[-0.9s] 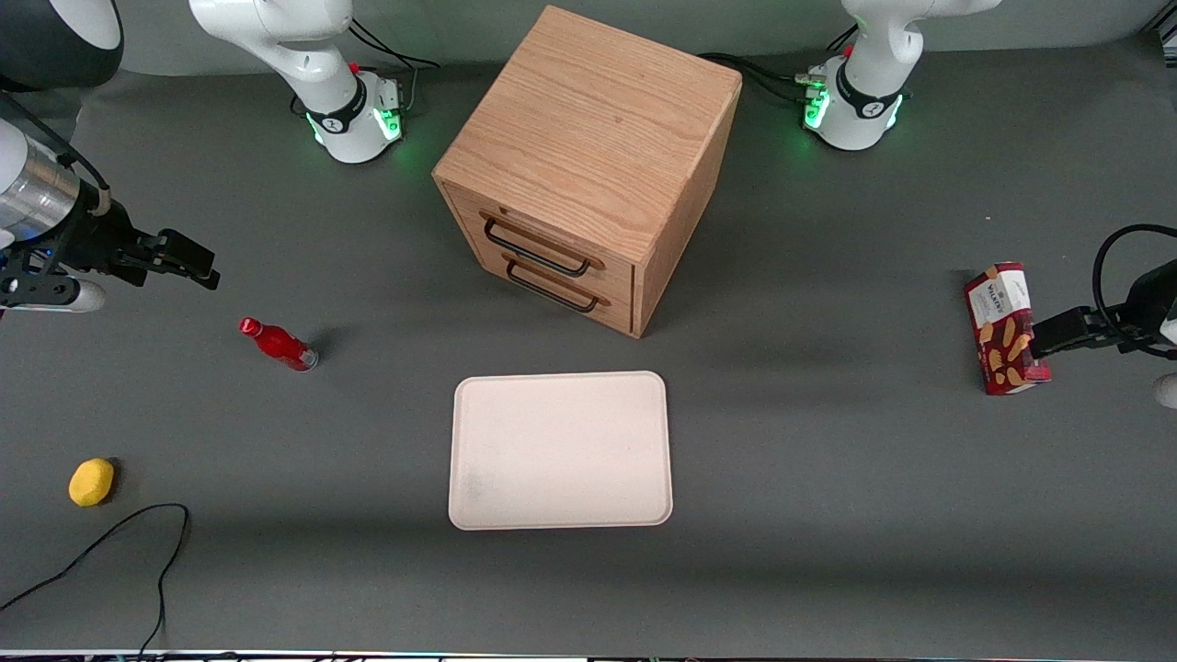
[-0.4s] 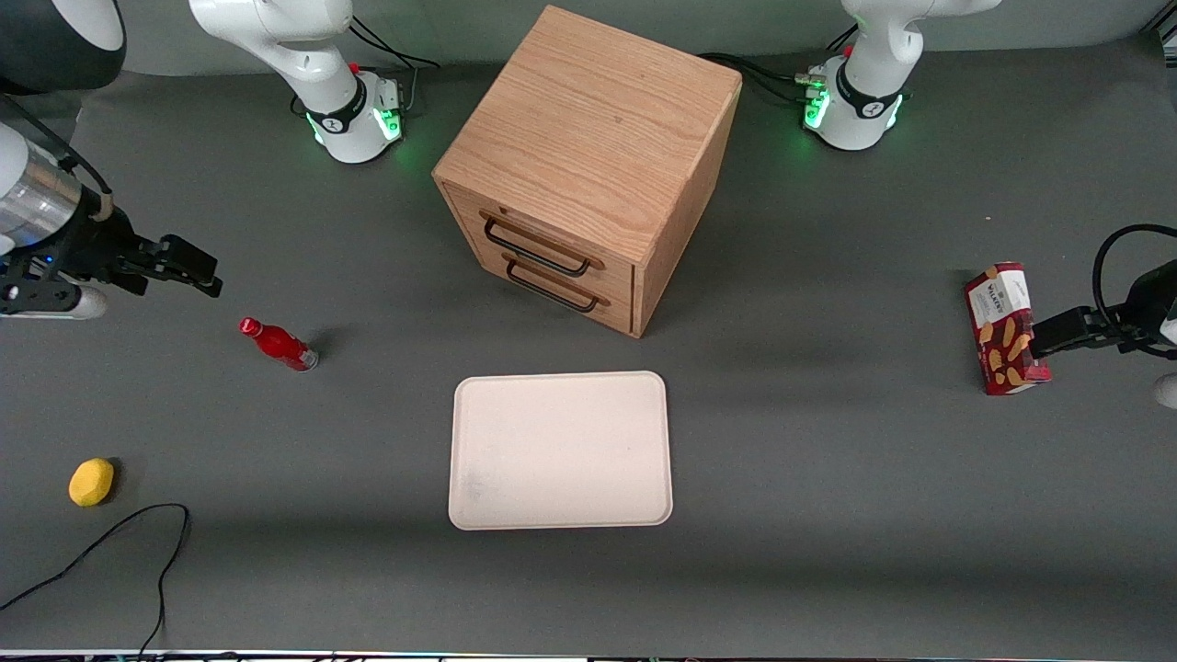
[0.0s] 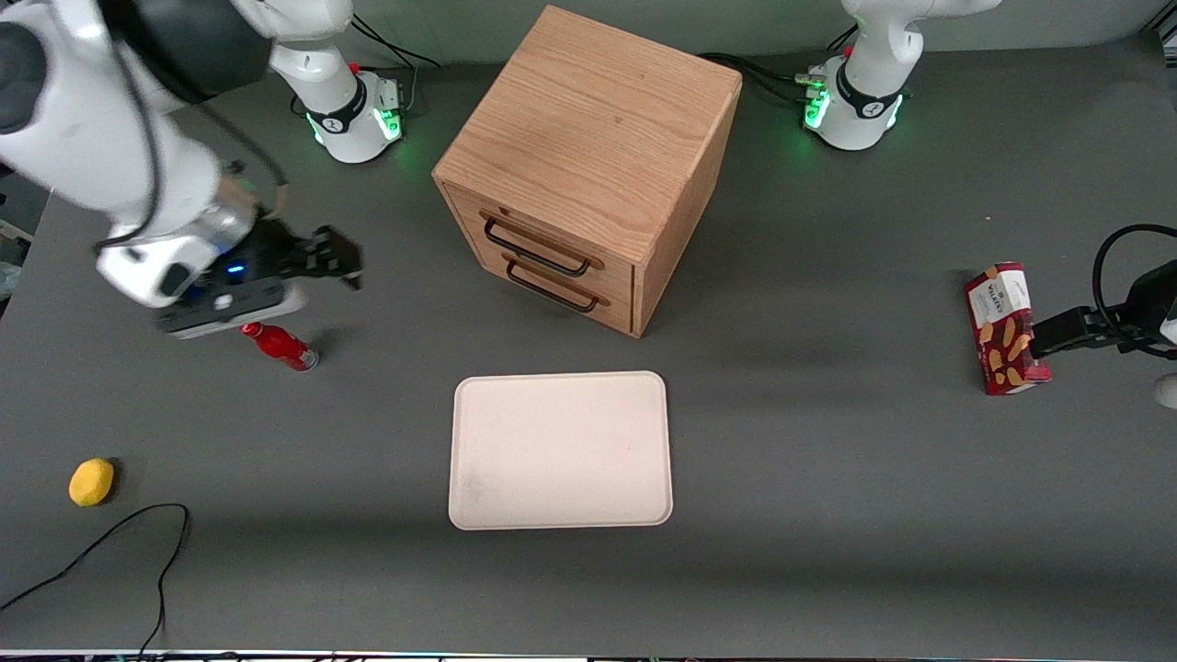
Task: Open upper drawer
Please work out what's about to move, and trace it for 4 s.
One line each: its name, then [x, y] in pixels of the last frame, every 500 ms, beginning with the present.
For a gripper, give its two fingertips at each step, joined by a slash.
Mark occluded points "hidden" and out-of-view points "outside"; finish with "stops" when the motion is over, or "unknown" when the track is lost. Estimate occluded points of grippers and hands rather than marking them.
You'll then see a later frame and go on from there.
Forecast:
upper wooden drawer with black handle: [576, 189] [576, 189] [576, 189] [576, 189] [576, 189] [557, 222] [525, 275] [503, 312] [500, 316]
gripper: [288, 302]/[356, 283] [434, 266]/[479, 214] [478, 286]/[515, 236] [496, 297]/[531, 250] [501, 302]/[535, 255] [475, 338]/[510, 291] [421, 403]/[461, 358] [380, 444]/[426, 402] [363, 443]/[412, 399]

